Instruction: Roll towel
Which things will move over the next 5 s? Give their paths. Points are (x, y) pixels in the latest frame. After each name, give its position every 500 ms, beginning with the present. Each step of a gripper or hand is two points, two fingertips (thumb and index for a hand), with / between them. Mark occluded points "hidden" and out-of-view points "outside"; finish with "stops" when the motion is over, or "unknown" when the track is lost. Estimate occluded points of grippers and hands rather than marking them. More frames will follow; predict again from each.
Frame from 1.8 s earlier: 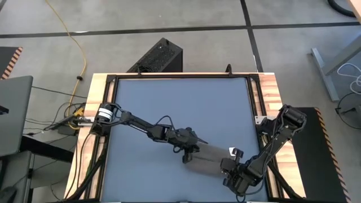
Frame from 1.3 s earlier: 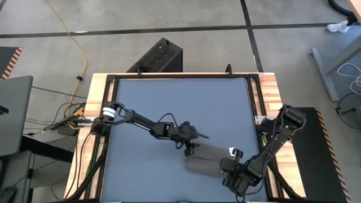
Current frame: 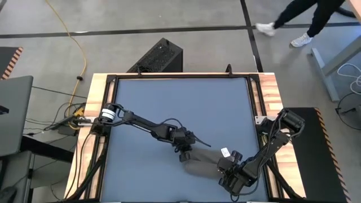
passerby's hand: outside outside outside (204, 23)/(205, 27) (163, 17)/(166, 22) (95, 19)/(98, 24) (46, 4)/(49, 7) (36, 23)/(34, 28) outside outside outside
robot's left gripper: (186, 151)/(186, 151) (185, 143)/(186, 146) (194, 168)/(193, 173) (195, 172)/(192, 181) (196, 168)/(194, 178) (195, 159)/(194, 169) (193, 162)/(192, 171) (188, 171)/(188, 171) (186, 167)/(186, 167) stops
robot's right gripper: (224, 170)/(224, 170) (223, 170)/(223, 170) (222, 169)/(222, 169) (222, 169)/(222, 169) (222, 169)/(222, 169) (222, 169)/(222, 169) (221, 168)/(221, 168) (222, 167)/(222, 166) (225, 163)/(228, 159) (224, 177)/(226, 167) (224, 180)/(225, 169)

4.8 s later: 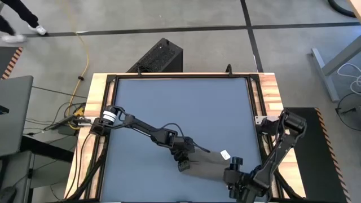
grey towel: (205, 166) (205, 166) (208, 162) (212, 164) (213, 164) (213, 165) (215, 166) (216, 166) (212, 167) (207, 168) (203, 168)
robot's left gripper: (185, 165)/(185, 166) (185, 165)/(186, 167) (183, 158)/(183, 162) (194, 164)/(193, 168) (193, 166)/(192, 170) (195, 165)/(192, 172) (196, 157)/(193, 163) (196, 157)/(194, 162) (191, 165)/(191, 166) (185, 168)/(185, 168) (185, 165)/(185, 166)
robot's right gripper: (224, 180)/(225, 169) (221, 179)/(223, 171) (224, 178)/(225, 175) (226, 180)/(228, 178) (227, 180)/(228, 178) (227, 182)/(228, 180) (227, 183)/(228, 181) (227, 185)/(229, 183) (228, 184)/(230, 182) (231, 182)/(234, 175) (216, 184)/(216, 173)

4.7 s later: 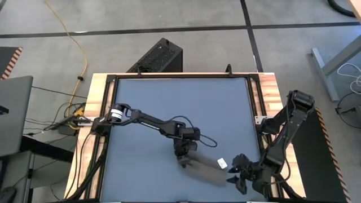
grey towel: (204, 169) (202, 168) (202, 168) (202, 167) (201, 167) (201, 167) (199, 165) (197, 163) (178, 148) (156, 136) (150, 135)
robot's left gripper: (185, 166)/(185, 167) (184, 166)/(184, 166) (185, 164)/(186, 164) (184, 154)/(184, 155) (200, 163)/(198, 167) (205, 165)/(203, 174) (201, 159)/(201, 168) (191, 164)/(192, 165) (182, 147)/(182, 148) (149, 136)/(150, 136) (149, 136)/(154, 136)
robot's right gripper: (228, 181)/(230, 173) (211, 181)/(212, 171) (210, 175)/(212, 167) (212, 173)/(213, 171) (212, 171)/(212, 168) (211, 173)/(212, 167) (212, 175)/(214, 167) (222, 160)/(225, 153) (228, 152)/(230, 145) (224, 146)/(227, 139) (218, 147)/(220, 140)

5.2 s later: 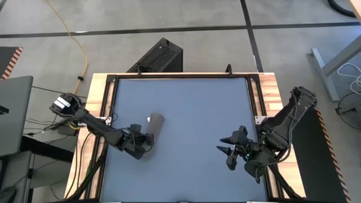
grey towel: (151, 135) (151, 135) (151, 135) (151, 135) (149, 142) (144, 151) (138, 162) (138, 161) stops
robot's left gripper: (148, 136)/(154, 136) (144, 128)/(151, 129) (147, 115)/(154, 119) (150, 124)/(157, 129) (144, 132)/(152, 136) (137, 147)/(145, 148) (134, 154)/(142, 156) (135, 148)/(143, 151) (131, 145)/(140, 149) (131, 141)/(139, 145) (133, 140)/(140, 143)
robot's right gripper: (217, 147)/(220, 140) (217, 148)/(220, 142) (218, 151)/(220, 144) (219, 154)/(221, 147) (220, 155)/(222, 148) (220, 155)/(222, 148) (218, 152)/(220, 145) stops

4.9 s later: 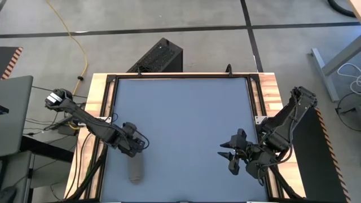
robot's left gripper: (132, 139)/(139, 143) (136, 143)/(137, 143) (137, 145)/(137, 145) (144, 169)/(144, 169) (142, 181)/(142, 181) (149, 167)/(149, 167) (169, 148)/(169, 148) (149, 129)/(149, 129) (140, 119)/(140, 119) (140, 119)/(140, 119) (141, 124)/(141, 124)
robot's right gripper: (218, 153)/(220, 146) (218, 153)/(220, 146) (218, 153)/(220, 146) (218, 154)/(221, 146) (218, 153)/(221, 146) (218, 152)/(220, 145) (210, 150)/(211, 142) (222, 126)/(222, 126) (213, 112)/(213, 112) (217, 106)/(217, 106) (229, 100)/(229, 99)

